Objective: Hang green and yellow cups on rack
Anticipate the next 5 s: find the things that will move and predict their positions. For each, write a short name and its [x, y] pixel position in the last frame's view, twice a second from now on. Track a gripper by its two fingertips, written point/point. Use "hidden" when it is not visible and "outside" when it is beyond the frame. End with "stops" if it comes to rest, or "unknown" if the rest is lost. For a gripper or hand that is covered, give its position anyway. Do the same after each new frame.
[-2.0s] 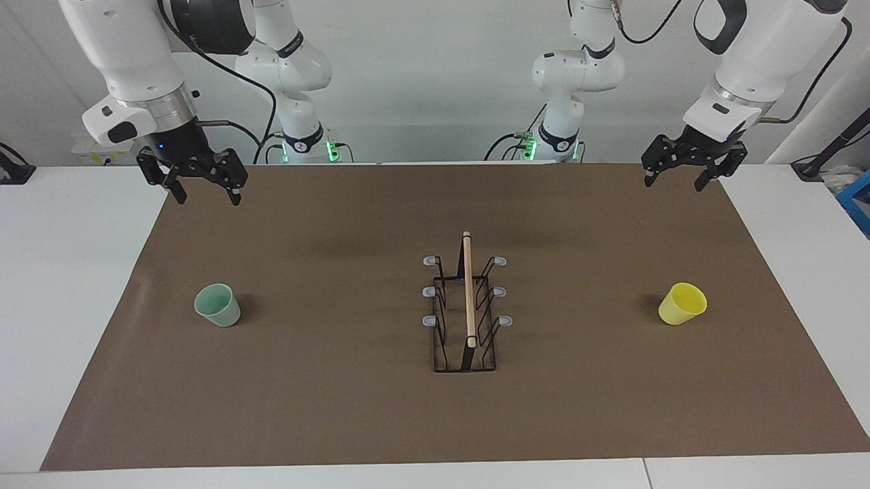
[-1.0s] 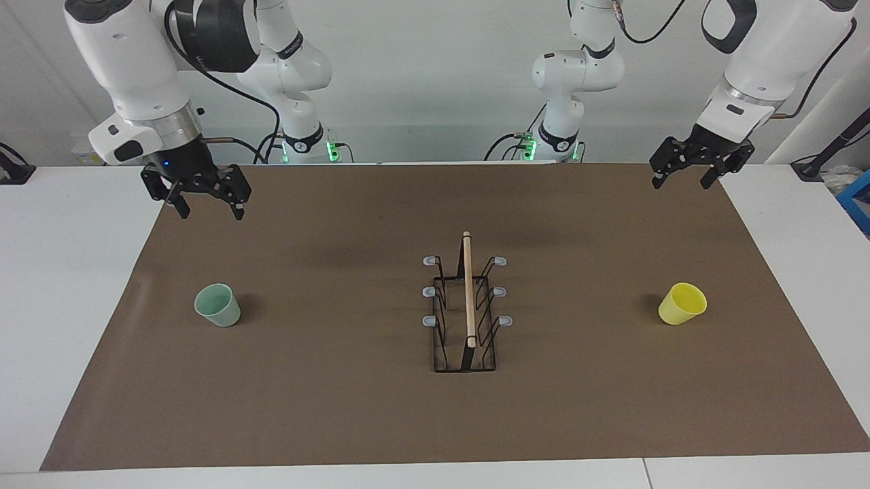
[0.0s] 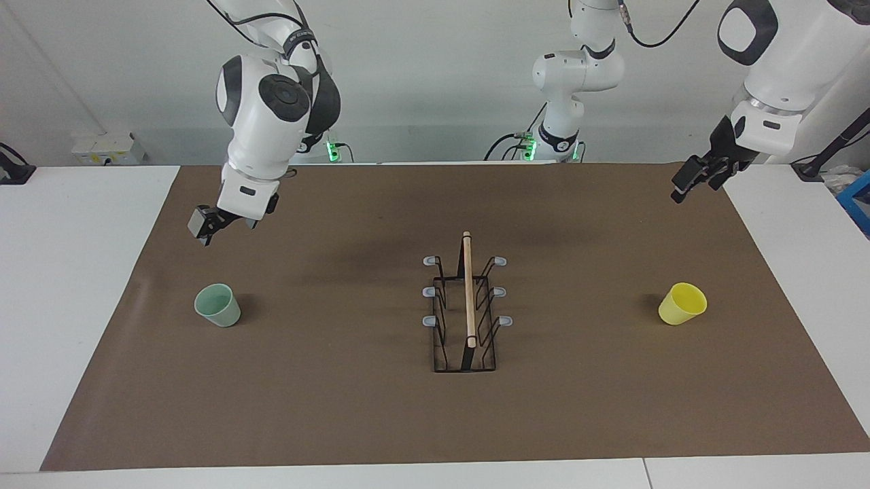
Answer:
green cup: [217, 304] [217, 304] [217, 304] [217, 304] [217, 304] [217, 304] [217, 304] [217, 304] [214, 302] [213, 300] [231, 293]
yellow cup: [682, 303] [682, 303] [682, 303] [682, 303] [682, 303] [682, 303] [682, 303] [677, 306] [673, 308] [684, 299] [664, 267]
robot's left gripper: [678, 200]/[713, 188] [699, 246]/[712, 224] [729, 297]/[714, 265] [747, 324]/[717, 291] [719, 328]/[691, 297] [702, 325]/[674, 295] [688, 331]/[657, 303] [684, 331]/[654, 304] [672, 335]/[652, 317] [699, 327]/[680, 308] [679, 290]/[672, 273]
robot's right gripper: [205, 241]/[247, 226] [195, 245]/[226, 218] [214, 274]/[228, 242] [224, 291]/[236, 259] [243, 311]/[251, 279] [244, 322]/[243, 290] [239, 323]/[236, 292] [230, 325]/[225, 296] [219, 329]/[213, 301] [215, 327]/[211, 308] [236, 322]/[237, 302]

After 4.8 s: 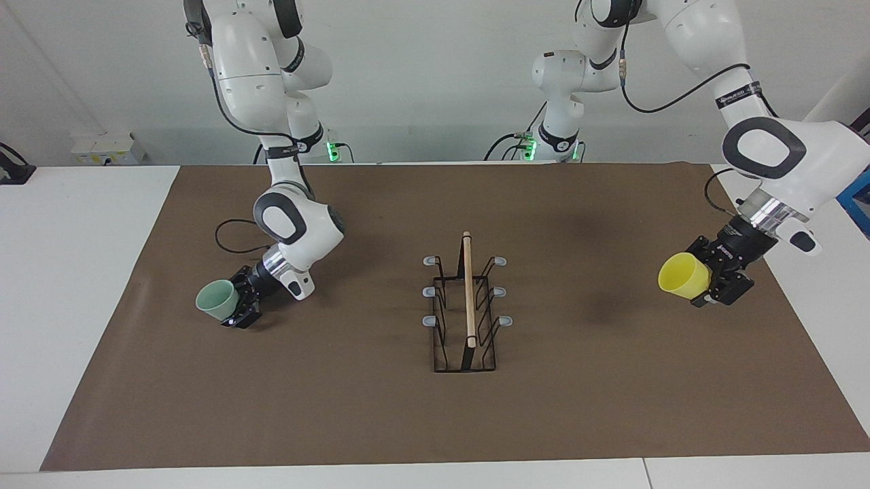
green cup: [219, 299] [251, 283] [284, 265] [320, 239] [335, 226] [339, 216] [344, 205] [369, 216] [395, 218] [419, 229] [440, 239]
yellow cup: [685, 276] [630, 253] [578, 236] [545, 248] [525, 257] [515, 259] [505, 261] [493, 272] stops
robot's left gripper: [694, 305]/[680, 286] [636, 267]/[642, 252] [569, 261]/[587, 254] [536, 264]/[559, 264] [515, 274]/[538, 277] [501, 274]/[524, 278] [495, 274]/[518, 278] [490, 271]/[526, 271] [513, 263]/[555, 262] [579, 258]/[624, 257] [633, 227]/[680, 231]
robot's right gripper: [223, 326]/[222, 306] [250, 312]/[256, 293] [286, 291]/[300, 273] [318, 261]/[339, 243] [339, 251]/[360, 229] [349, 236]/[369, 213] [353, 218]/[372, 193] [379, 229]/[398, 204] [399, 233]/[417, 208] [415, 247]/[433, 223] [447, 253]/[462, 230]

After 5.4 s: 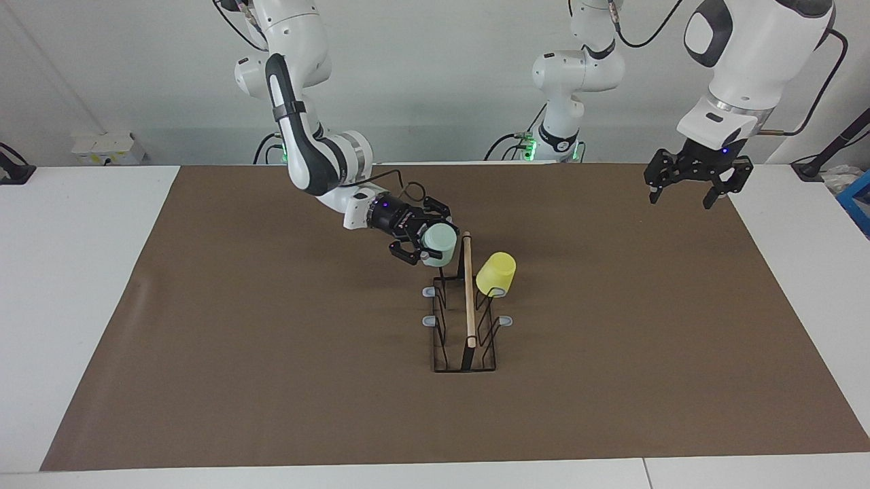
green cup: [438, 243] [437, 253] [437, 259] [435, 264] [433, 267] [431, 268] stops
robot's right gripper: [444, 257]/[460, 234] [442, 269]/[457, 247] [444, 273]/[459, 251] [436, 278]/[457, 247] [430, 284]/[453, 253] [423, 289]/[447, 260] [410, 291]/[436, 263] [396, 285]/[424, 259] [358, 289]/[387, 267] [314, 301]/[340, 281] [298, 300]/[319, 274]

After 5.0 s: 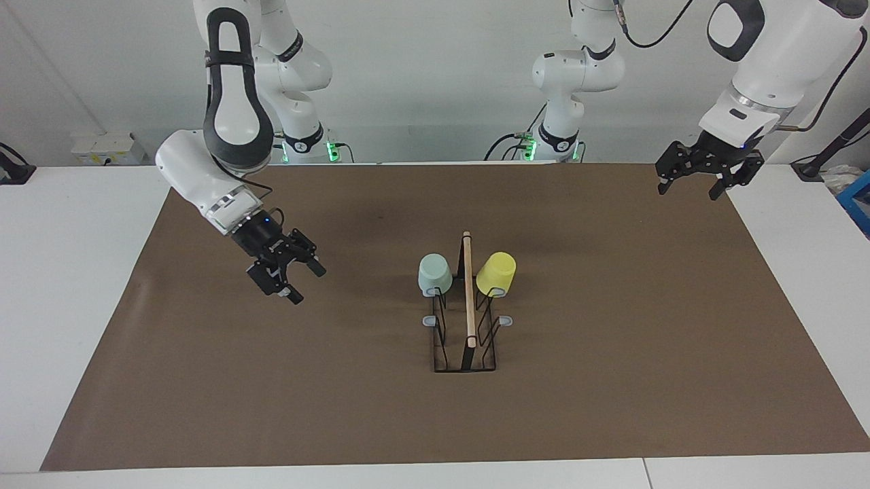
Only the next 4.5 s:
robot's right gripper: [301, 301]/[322, 275] [282, 287]/[304, 255] [262, 262]/[287, 228] [246, 248]/[281, 218] [242, 233]/[283, 211] [238, 227]/[281, 213] [211, 224]/[256, 215] [206, 212]/[255, 207] [189, 209]/[239, 205] [189, 211]/[238, 207]

